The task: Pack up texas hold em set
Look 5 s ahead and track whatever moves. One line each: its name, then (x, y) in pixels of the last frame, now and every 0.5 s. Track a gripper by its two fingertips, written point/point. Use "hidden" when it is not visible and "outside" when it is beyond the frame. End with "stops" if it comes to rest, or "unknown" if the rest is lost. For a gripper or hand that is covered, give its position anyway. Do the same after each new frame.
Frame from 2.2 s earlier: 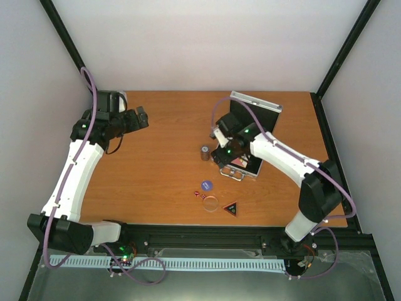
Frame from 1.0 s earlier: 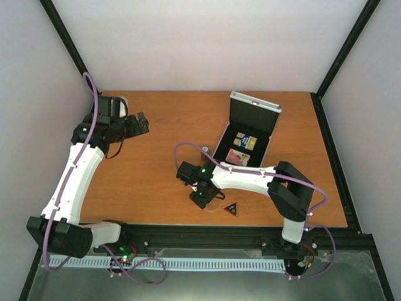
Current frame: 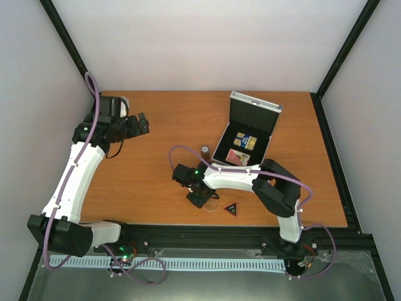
robot's right gripper: (198, 203)/(205, 195) (201, 200)/(204, 196) (196, 189)/(199, 185) (223, 160)/(227, 159) (239, 153)/(242, 151) (243, 149)/(246, 148) (240, 147)/(247, 146) (236, 146)/(246, 144) (211, 169)/(220, 165) (195, 196)/(202, 190) (191, 198)/(198, 191)

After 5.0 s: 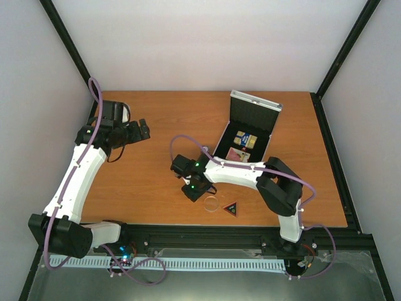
robot's left gripper: (126, 137)/(149, 130) (126, 139)/(149, 131) (125, 140)/(149, 132) (124, 142)/(147, 135) (124, 143)/(147, 136) (125, 146)/(148, 139) stops
robot's right gripper: (191, 197)/(198, 191) (192, 199)/(199, 193) (194, 198)/(197, 194) (205, 178)/(209, 175) (207, 176)/(216, 171) (198, 194)/(206, 189) (194, 196)/(201, 191) (196, 198)/(202, 194) (198, 197)/(200, 195) (196, 185)/(199, 183) (229, 150)/(233, 149)

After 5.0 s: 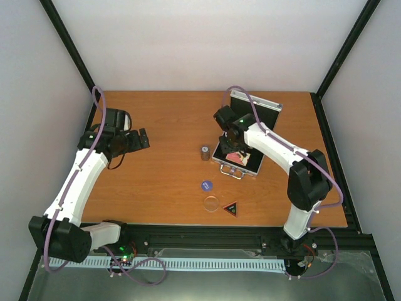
clear round dealer button: (211, 203) (211, 203) (211, 203) (211, 203) (211, 203) (211, 203) (211, 203) (211, 203) (212, 203) (213, 196) (222, 176)
robot's right gripper: (230, 148)/(234, 147) (234, 145)/(237, 144) (237, 147)/(240, 146) (234, 145)/(245, 143) (227, 146)/(240, 144) (211, 183)/(228, 174) (199, 208)/(218, 194) (204, 211)/(221, 198) (206, 209)/(218, 199) (207, 206)/(218, 197) (217, 178)/(229, 171)

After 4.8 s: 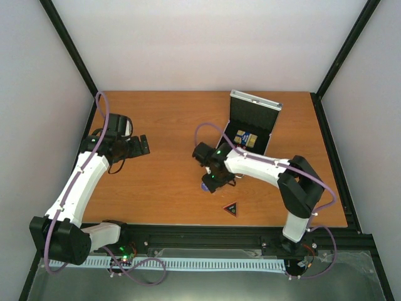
clear round dealer button: (217, 183) (231, 162) (239, 150) (242, 143) (244, 140) hidden hidden (244, 139) stops
robot's right gripper: (211, 188)/(223, 180) (225, 157)/(238, 151) (233, 150)/(246, 145) (240, 143)/(253, 139) (238, 138)/(258, 133) (234, 140)/(256, 134) (211, 171)/(231, 160) (200, 189)/(217, 178) (199, 192)/(214, 182) (197, 189)/(212, 179) (199, 189)/(212, 179)

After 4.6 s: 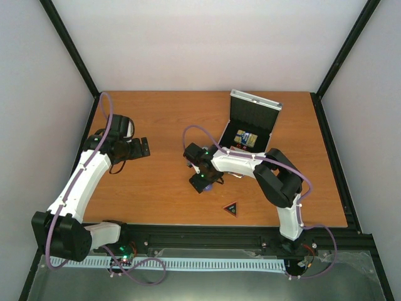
blue round blind button: (207, 186) (207, 186) (207, 186) (207, 186) (207, 186) (209, 185) hidden hidden hidden (236, 146) (236, 146)
robot's right gripper: (198, 189)/(212, 178) (199, 189)/(212, 180) (200, 190)/(211, 182) (200, 191)/(212, 182) (203, 190)/(211, 184) (206, 189)/(215, 183) (218, 171)/(227, 167) (231, 152)/(240, 149) (231, 149)/(241, 146) (230, 149)/(245, 145) (227, 148)/(243, 144)

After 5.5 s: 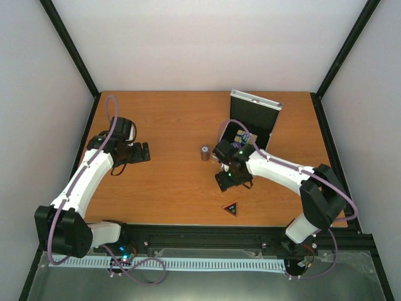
black and red triangular marker: (231, 209) (231, 209) (231, 209) (231, 209) (233, 205) (233, 190) (236, 170) (240, 154) (242, 150) stops
robot's right gripper: (222, 186)/(240, 179) (219, 201)/(241, 193) (220, 208)/(241, 201) (220, 208)/(241, 202) (224, 207)/(240, 202) (221, 190)/(238, 185) (229, 159)/(245, 156) (234, 152)/(249, 149) (234, 147)/(249, 144) stops

